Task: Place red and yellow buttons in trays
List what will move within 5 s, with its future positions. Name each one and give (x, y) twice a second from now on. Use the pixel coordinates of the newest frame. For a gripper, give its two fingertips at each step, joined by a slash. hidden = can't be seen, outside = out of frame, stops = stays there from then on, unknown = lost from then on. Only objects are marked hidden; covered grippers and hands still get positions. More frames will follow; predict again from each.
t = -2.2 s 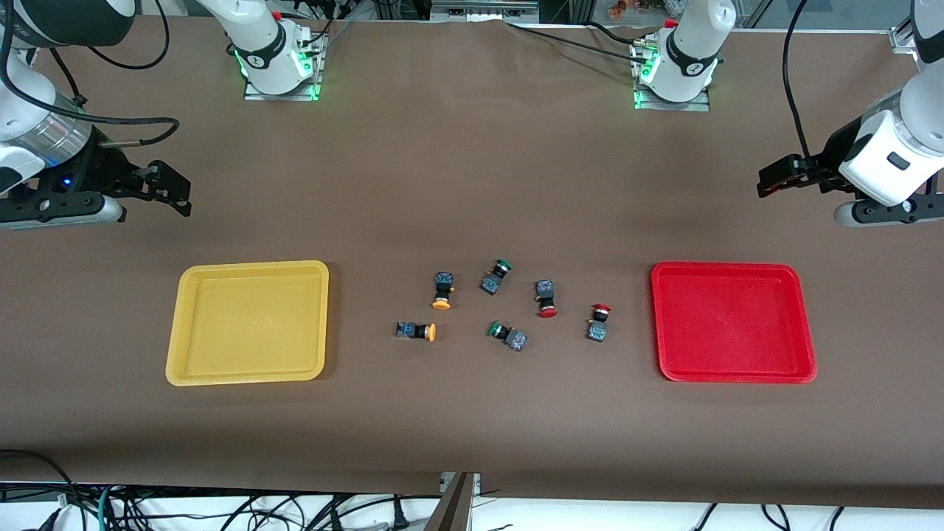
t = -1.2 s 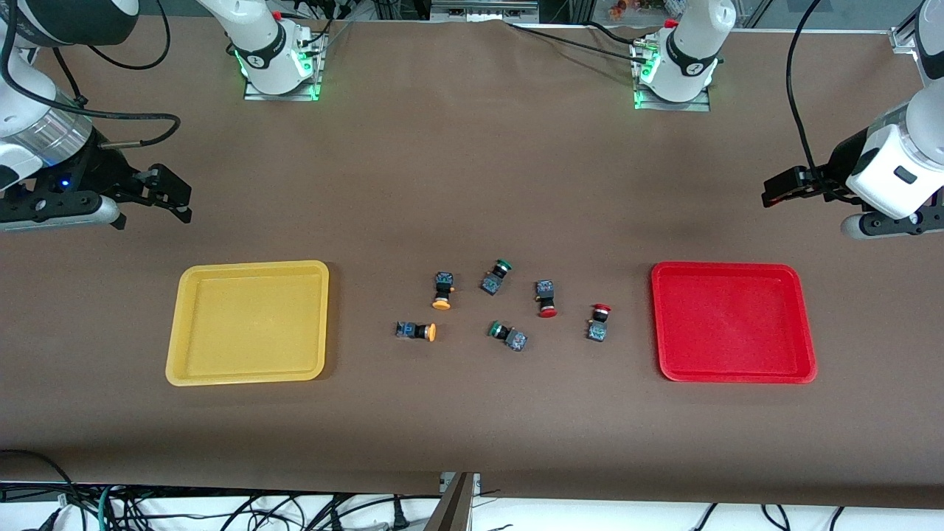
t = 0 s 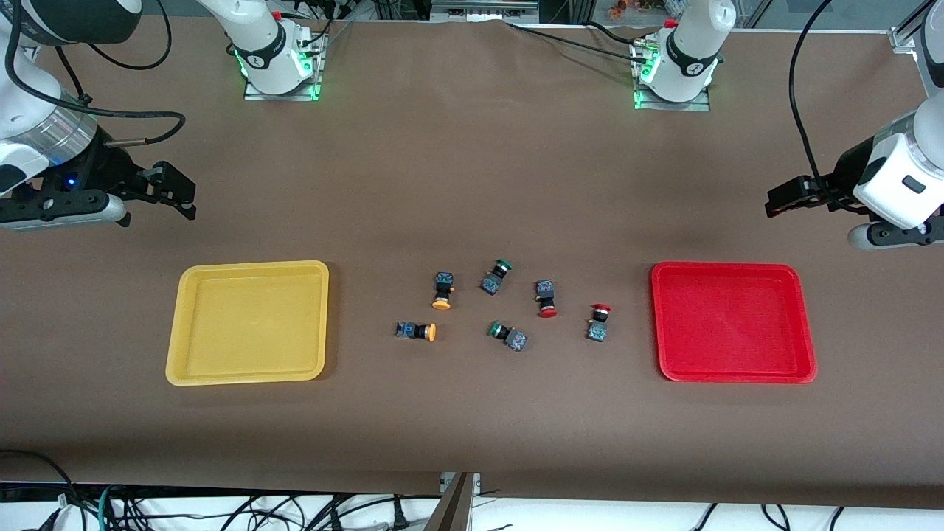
yellow push button: (416, 332) (416, 332) (416, 332) (416, 332) (416, 332) (416, 332) (416, 332) (406, 338) (339, 344) (260, 339) (267, 333)
red push button: (599, 323) (599, 323) (599, 323) (599, 323) (599, 323) hidden hidden hidden hidden (702, 323) (702, 323)
robot's left gripper: (768, 211)/(824, 205) (755, 218)/(811, 214) (714, 241)/(765, 239) (614, 283)/(659, 288) (576, 318)/(616, 324) (575, 322)/(614, 329) (589, 329)/(606, 332) (671, 340)/(689, 344) (698, 324)/(716, 328) (632, 323)/(671, 329) (557, 305)/(597, 308)
robot's right gripper: (130, 222)/(190, 216) (136, 223)/(195, 216) (180, 254)/(234, 246) (316, 312)/(357, 296) (376, 343)/(408, 316) (391, 340)/(418, 309) (395, 342)/(421, 312) (395, 345)/(414, 324) (320, 357)/(337, 343) (236, 336)/(255, 327) (239, 329)/(258, 323)

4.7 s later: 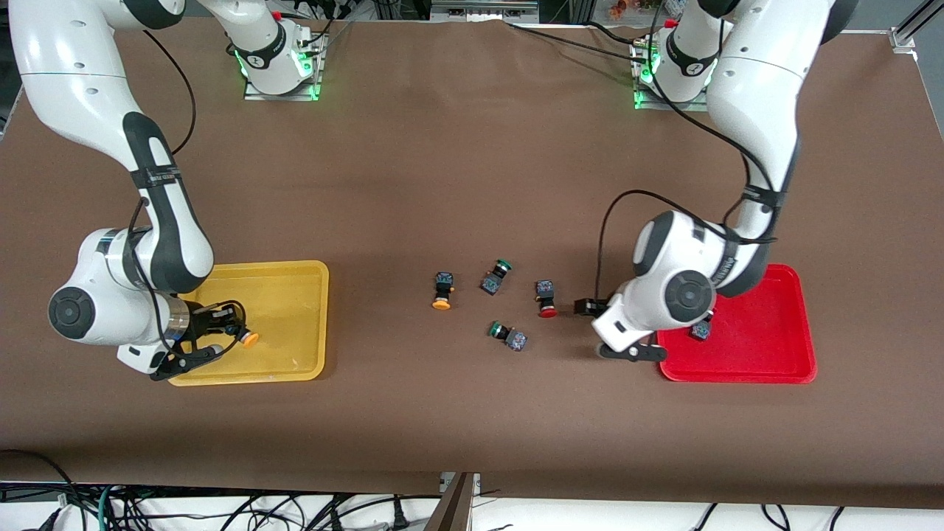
yellow push button: (239, 332) (291, 334) (299, 336) stops
yellow push button: (443, 291) (443, 291) (443, 291) (443, 291) hidden hidden hidden hidden hidden (260, 320) (260, 320)
red mushroom push button: (546, 298) hidden hidden hidden (715, 324) (755, 314) stops
robot's left gripper: (584, 311)/(624, 315) (539, 301)/(578, 303) (538, 301)/(565, 304) (574, 316)/(593, 316) (709, 334)/(728, 340) (745, 318)/(762, 324) (743, 317)/(768, 326) (725, 317)/(767, 330) (755, 298)/(808, 309) (786, 205)/(845, 210) (780, 197)/(838, 199)
robot's right gripper: (221, 329)/(240, 322) (268, 327)/(292, 320) (279, 325)/(305, 319) (385, 301)/(413, 300) (439, 290)/(468, 291) (427, 294)/(457, 295) (436, 289)/(454, 290) (343, 315)/(362, 311) (248, 317)/(269, 309) (230, 318)/(273, 306) (189, 256)/(242, 252)

